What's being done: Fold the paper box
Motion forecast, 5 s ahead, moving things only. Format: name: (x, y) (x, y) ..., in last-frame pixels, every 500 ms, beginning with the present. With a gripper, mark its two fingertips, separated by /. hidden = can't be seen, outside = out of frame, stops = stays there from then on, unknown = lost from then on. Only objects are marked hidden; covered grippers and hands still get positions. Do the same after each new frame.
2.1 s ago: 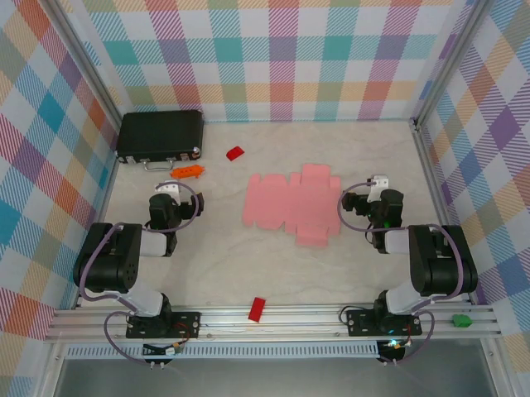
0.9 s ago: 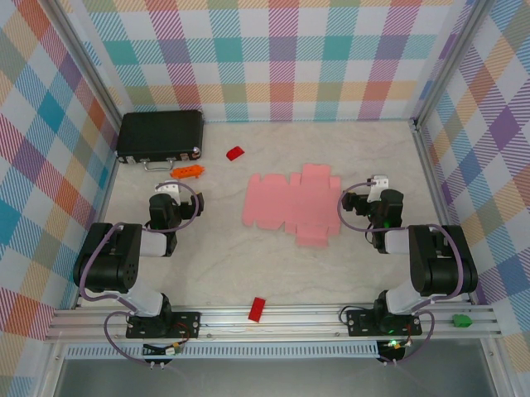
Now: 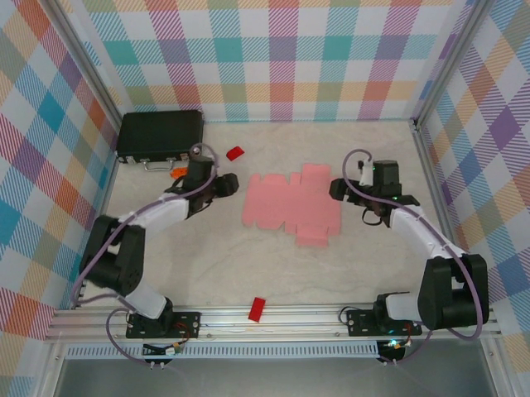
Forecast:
pink paper box: (294, 203) (294, 203) (289, 205) (284, 207) (281, 208) (280, 210) (278, 213) stops
robot's left gripper: (218, 184)/(234, 181) (264, 188)/(264, 188) (262, 199)/(262, 199) (259, 224)/(259, 224) (266, 225)/(269, 224) (266, 205)/(266, 205) (261, 217)/(261, 217) (250, 191)/(257, 189) (240, 175)/(249, 173) (247, 176)/(253, 175) (254, 177)/(261, 175)
robot's right gripper: (334, 187)/(356, 191) (314, 211)/(320, 213) (317, 212)/(319, 212) (303, 195)/(306, 196) (293, 192)/(298, 192) (300, 196)/(303, 196) (292, 197)/(295, 198) stops

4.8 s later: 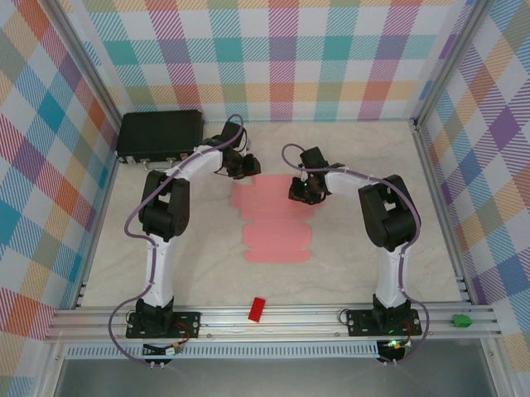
robot's left gripper: (252, 175)/(258, 173) (257, 178)/(264, 176) (254, 179)/(263, 176) (247, 168)/(257, 167) (262, 203)/(262, 203) (261, 207)/(261, 207) (261, 207)/(262, 207) (261, 207)/(262, 207) (261, 207)/(262, 207) (262, 204)/(263, 204) (250, 193)/(258, 192)
robot's right gripper: (292, 197)/(295, 198) (291, 197)/(295, 198) (292, 197)/(295, 198) (302, 176)/(309, 178) (307, 173)/(317, 176) (304, 178)/(310, 180) (302, 176)/(307, 178) (295, 172)/(300, 174) (292, 175)/(297, 176) (297, 172)/(304, 174) (300, 185)/(308, 187)

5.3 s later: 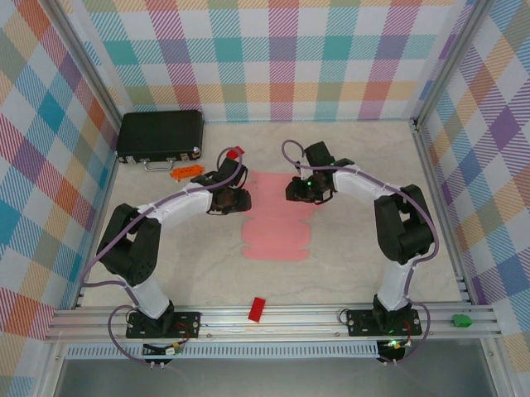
robot's left gripper: (234, 205)/(245, 203) (236, 210)/(247, 208) (241, 212)/(251, 210) (245, 212)/(253, 210) (252, 209)/(258, 208) (259, 210)/(265, 210) (254, 204)/(262, 203) (276, 199)/(276, 199) (277, 212)/(277, 212) stops
robot's right gripper: (289, 197)/(295, 198) (287, 208)/(292, 209) (285, 212)/(290, 212) (285, 212)/(290, 213) (285, 212)/(290, 213) (285, 212)/(290, 213) (287, 208)/(292, 209) (307, 201)/(314, 203) (308, 210)/(316, 213) (304, 212)/(312, 215) (301, 210)/(308, 213)

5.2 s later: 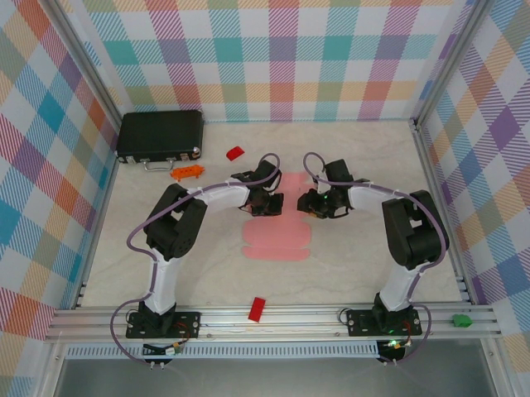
robot's left gripper: (277, 212)/(277, 212) (277, 213)/(277, 212) (276, 209)/(277, 209) (267, 211)/(267, 211) (256, 234)/(256, 234) (248, 232)/(248, 232) (244, 227)/(245, 227) stops
robot's right gripper: (297, 209)/(305, 212) (292, 208)/(299, 211) (299, 197)/(307, 199) (298, 159)/(307, 160) (294, 165)/(305, 166) (294, 171)/(304, 169) (292, 174)/(302, 172) (292, 180)/(302, 178) (290, 180)/(297, 179) (291, 178)/(294, 177) (288, 176)/(289, 175)

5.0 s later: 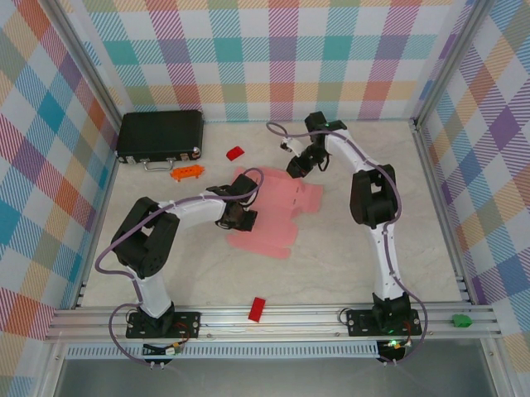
pink paper box: (272, 209) (275, 198) (279, 188) stops
robot's left gripper: (244, 224)/(244, 224) (252, 214)/(252, 214) (262, 200)/(262, 200) (262, 198)/(262, 198) (263, 198)/(263, 198) (262, 200)/(262, 200) (260, 202)/(260, 202) (255, 206)/(260, 206) (247, 203)/(253, 203) (206, 177)/(215, 174) (212, 164)/(221, 161)
robot's right gripper: (288, 176)/(289, 175) (290, 167)/(290, 166) (289, 163)/(289, 163) (289, 168)/(290, 167) (289, 162)/(290, 161) (287, 163)/(287, 162) stops

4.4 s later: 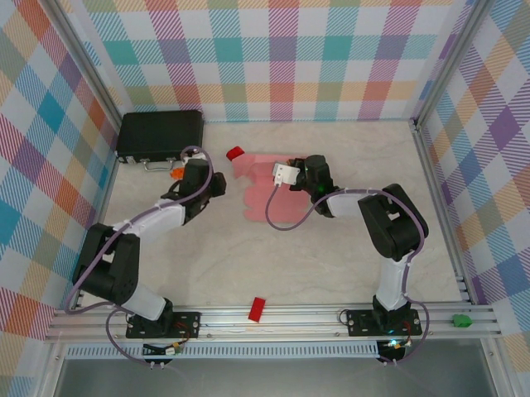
robot's left gripper: (211, 181)/(219, 179) (211, 166)/(219, 163) (219, 163)/(227, 160) (232, 169)/(239, 167) (238, 172)/(244, 170) (224, 168)/(228, 167) (223, 147)/(225, 146) (237, 155)/(240, 154) (240, 169)/(243, 168) (242, 165)/(245, 164) (246, 167)/(248, 165)

